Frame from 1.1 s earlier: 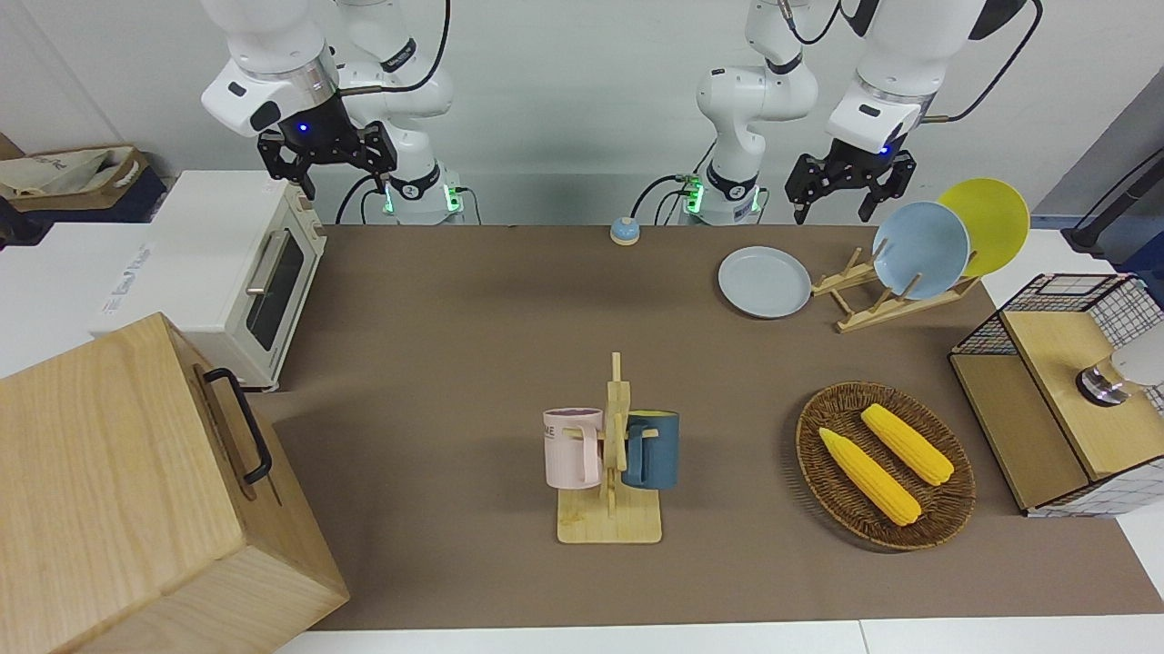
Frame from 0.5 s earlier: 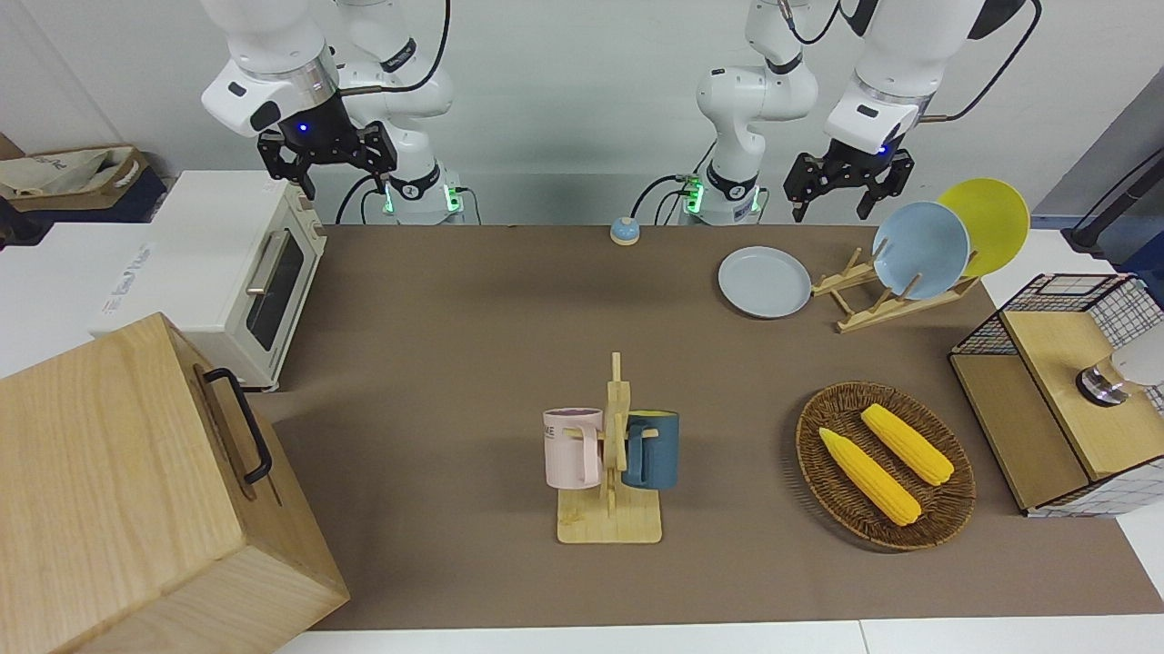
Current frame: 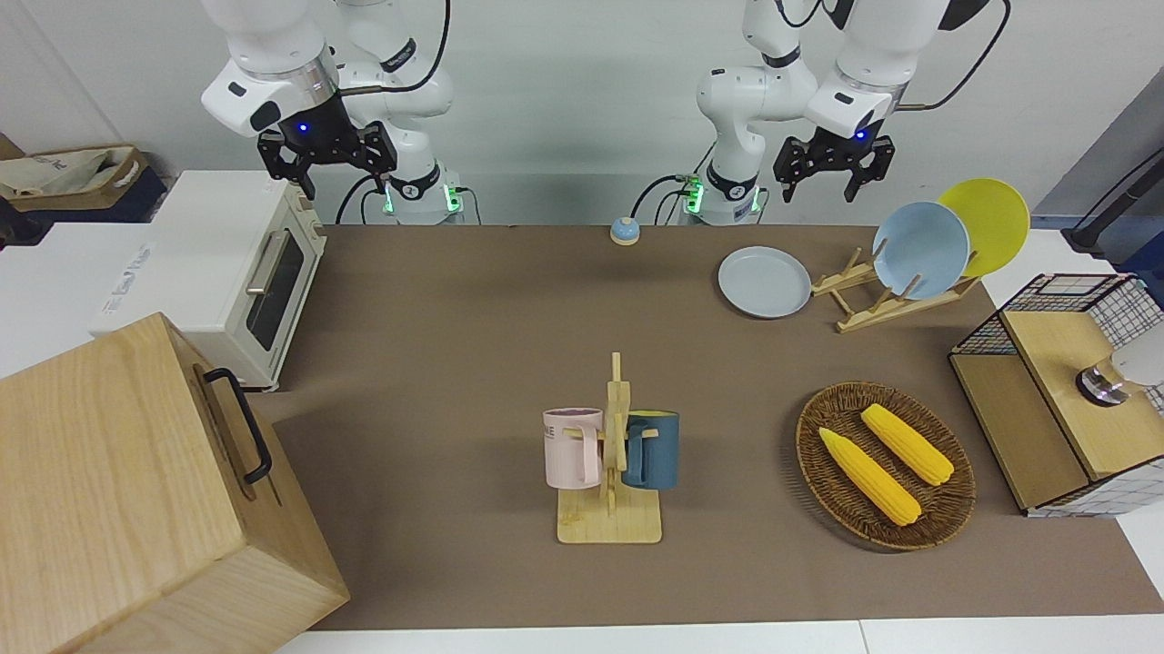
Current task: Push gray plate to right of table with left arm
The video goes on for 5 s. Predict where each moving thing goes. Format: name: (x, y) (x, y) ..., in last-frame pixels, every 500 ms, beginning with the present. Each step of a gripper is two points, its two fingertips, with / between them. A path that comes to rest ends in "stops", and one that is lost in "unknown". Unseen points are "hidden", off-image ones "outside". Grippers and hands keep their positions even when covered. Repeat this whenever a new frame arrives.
gray plate: (764, 282) (764, 282) (764, 282) (762, 281) (759, 281) (756, 280) (753, 284) (750, 293) (738, 298) (701, 304) (642, 309)
robot's left gripper: (788, 198)/(845, 198) (785, 221)/(838, 226) (781, 253)/(830, 260) (776, 274)/(822, 281) (766, 293)/(810, 302) (777, 303)/(798, 307) (790, 306)/(792, 306) (790, 306)/(792, 306) (788, 306)/(789, 306) (748, 307)/(749, 307) (679, 304)/(679, 304)

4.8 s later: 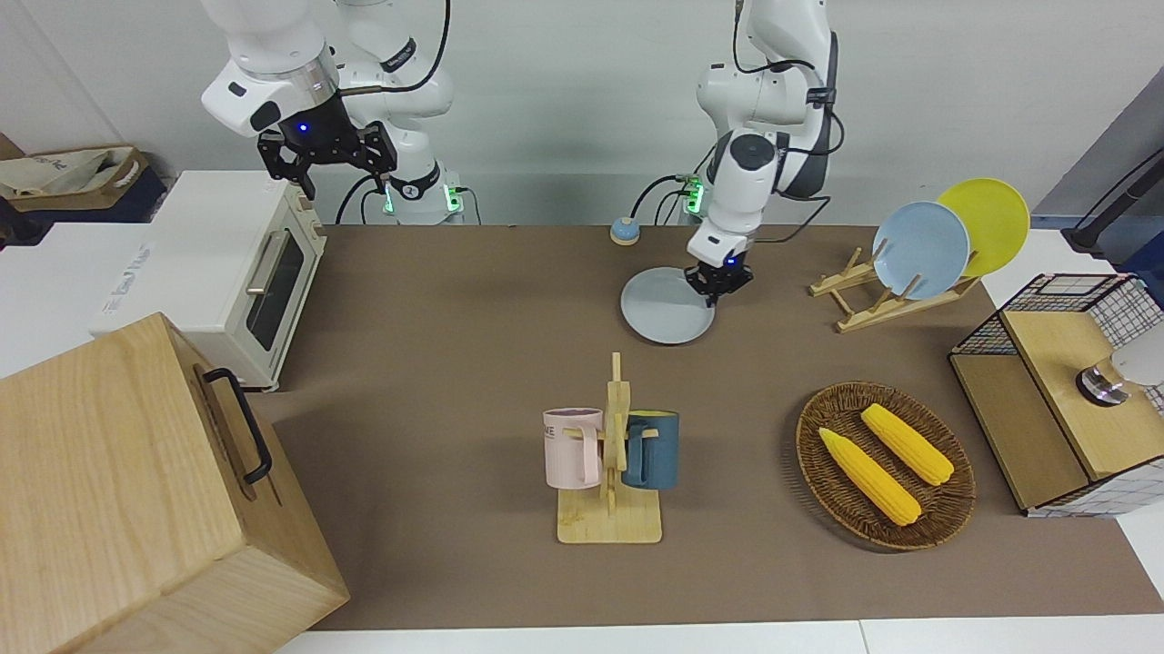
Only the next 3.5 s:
gray plate: (667, 305) (603, 314) (551, 323) (536, 330) stops
robot's left gripper: (709, 304)/(710, 304) (644, 308)/(645, 308) (590, 315)/(591, 315) (578, 320)/(579, 320) (566, 326)/(596, 318) (578, 301)/(623, 293) (666, 269)/(718, 266) (754, 243)/(812, 241)

